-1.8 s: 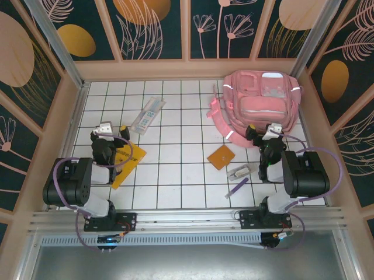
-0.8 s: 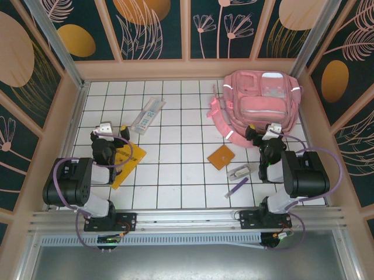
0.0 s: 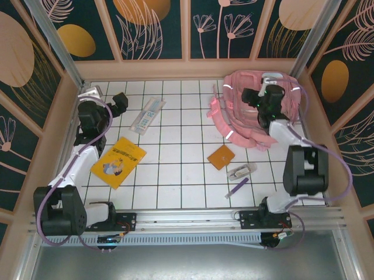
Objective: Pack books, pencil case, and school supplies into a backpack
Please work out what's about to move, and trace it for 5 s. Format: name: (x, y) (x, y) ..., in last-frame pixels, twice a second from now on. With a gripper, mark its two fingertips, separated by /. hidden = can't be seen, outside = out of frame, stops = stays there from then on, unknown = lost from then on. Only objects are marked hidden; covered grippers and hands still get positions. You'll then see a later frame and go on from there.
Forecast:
pink backpack: (261, 107) (261, 107) (261, 107) (245, 103) (230, 99) (217, 100) (208, 104) (202, 108) (200, 108) (184, 107) (175, 106)
yellow book: (119, 163) (119, 163) (119, 163) (119, 163) (119, 163) (119, 163) (119, 163) (119, 163) (119, 163) (116, 167) (114, 170)
clear plastic pencil case: (148, 116) (148, 116) (148, 116) (148, 116) (148, 116) (148, 116) (148, 116) (148, 116) (145, 119) (135, 127) (130, 130)
left gripper: (98, 92)/(123, 95) (133, 116)/(145, 119) (142, 118)/(150, 124) (154, 113)/(163, 117) (167, 109)/(175, 114) (173, 103)/(179, 110) (162, 95)/(166, 102) (146, 99)/(150, 104) (143, 112)/(148, 116) (133, 118)/(139, 122) (143, 119)/(148, 123)
right gripper: (244, 95)/(261, 89) (237, 105)/(243, 98) (233, 110)/(235, 107) (227, 101)/(229, 98) (221, 92)/(222, 89) (211, 92)/(212, 89) (195, 100)/(196, 97) (193, 100)/(195, 95) (209, 106)/(211, 100) (193, 115)/(194, 111) (191, 116)/(191, 111)

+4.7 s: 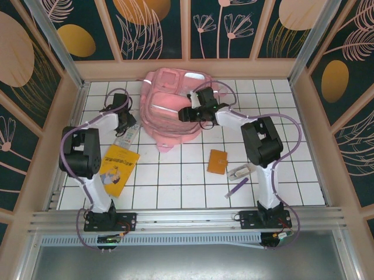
pink backpack: (175, 106) (175, 106) (176, 106) (176, 106) (177, 107) (180, 108) (183, 109) (184, 110) (185, 110) stops
left gripper: (127, 120)/(134, 124) (154, 119)/(158, 123) (181, 117)/(182, 123) (196, 115)/(195, 121) (192, 112)/(191, 116) (189, 109)/(188, 112) (188, 108)/(187, 110) (189, 106)/(187, 109) (190, 106)/(188, 109) (192, 106)/(191, 109) (194, 107)/(193, 110)
right gripper: (181, 117)/(181, 113) (197, 114)/(198, 109) (214, 111)/(215, 105) (223, 112)/(224, 104) (218, 118)/(220, 108) (213, 123)/(214, 115) (215, 122)/(216, 118) (213, 123)/(216, 117) (214, 123)/(217, 118) (211, 129)/(212, 124) (202, 141)/(204, 133)

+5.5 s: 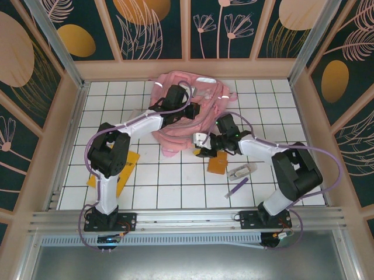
left gripper: (197, 107)/(196, 110) (199, 108)/(198, 111) (200, 109)/(200, 112) (188, 102)/(192, 111) (186, 119)/(190, 127) (184, 131)/(186, 136) (177, 134)/(178, 137) (169, 137)/(169, 140) (172, 138)/(172, 141) (176, 138)/(176, 142) (176, 137)/(176, 140)
right gripper: (194, 152)/(195, 141) (207, 146)/(209, 133) (202, 142)/(205, 128) (198, 134)/(200, 129) (194, 131)/(195, 128) (190, 132)/(191, 129) (194, 132)/(195, 129) (203, 132)/(203, 129) (207, 132)/(207, 129) (203, 134)/(204, 131) (202, 136)/(203, 133)

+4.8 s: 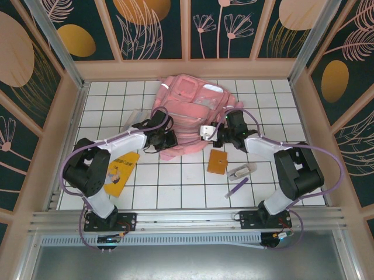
left gripper: (174, 137)/(175, 141) (178, 137)/(178, 140) (180, 141)/(180, 143) (183, 143)/(183, 145) (184, 143)/(184, 146) (180, 138)/(181, 141) (178, 135)/(179, 138) (174, 134)/(176, 138) (173, 135)/(175, 140) (176, 137)/(178, 141) (179, 139)/(181, 143)
right gripper: (200, 135)/(201, 132) (205, 137)/(205, 134) (206, 141)/(209, 124) (196, 146)/(199, 127) (189, 148)/(191, 136) (188, 145)/(189, 140) (185, 147)/(187, 138) (181, 151)/(183, 139) (181, 151)/(184, 139) (188, 144)/(191, 132) (194, 137)/(199, 125)

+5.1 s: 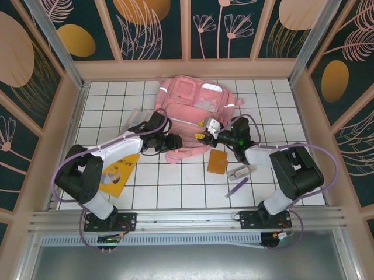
pink backpack: (193, 114) (193, 114) (193, 114) (195, 115) (198, 115) (198, 115) (198, 116) (198, 117) (200, 118) stops
small orange-brown notebook: (218, 162) (218, 162) (218, 162) (218, 162) (218, 162) (218, 162) (218, 163) (219, 163) (220, 164) (223, 167) (225, 169)
left gripper: (179, 139)/(181, 143) (178, 141)/(179, 145) (177, 143)/(178, 146) (171, 140)/(171, 143) (168, 141)/(167, 143) (172, 138)/(174, 147) (176, 139)/(179, 146) (178, 142)/(179, 145) (170, 139)/(171, 142) (176, 139)/(176, 141) (168, 131)/(169, 133)
right gripper: (195, 136)/(200, 123) (189, 145)/(193, 132) (183, 153)/(185, 141) (189, 148)/(189, 144) (199, 146)/(202, 136) (190, 148)/(191, 141) (189, 148)/(190, 144) (190, 149)/(191, 145) (193, 148)/(194, 145) (187, 147)/(188, 144) (192, 150)/(193, 147)

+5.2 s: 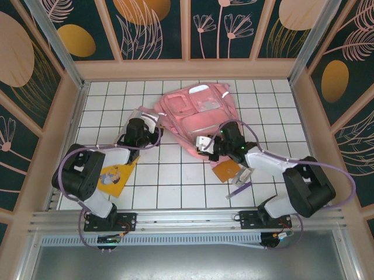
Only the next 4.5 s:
pink backpack: (200, 120) (197, 121) (198, 120) (198, 119) (200, 116) (199, 111) (195, 112) (192, 113) stops
yellow book: (114, 170) (114, 170) (114, 170) (114, 170) (114, 170) (114, 170) (114, 170) (121, 168) (132, 164) (143, 161)
clear plastic pencil case: (131, 129) (131, 129) (131, 129) (131, 129) (131, 129) (131, 129) (131, 129) (133, 127) (135, 123) (138, 120)
left gripper: (162, 126)/(162, 128) (158, 120)/(160, 122) (173, 123)/(173, 126) (187, 127)/(186, 130) (194, 120)/(192, 123) (191, 101)/(190, 104) (181, 94)/(188, 102) (167, 103)/(175, 119) (156, 120)/(156, 142) (144, 137)/(138, 166)
right gripper: (197, 152)/(198, 149) (200, 141)/(210, 125) (215, 134)/(224, 122) (231, 128)/(238, 119) (238, 127)/(244, 121) (229, 135)/(234, 127) (214, 137)/(218, 128) (197, 141)/(200, 128) (180, 148)/(183, 131) (162, 154)/(165, 134)

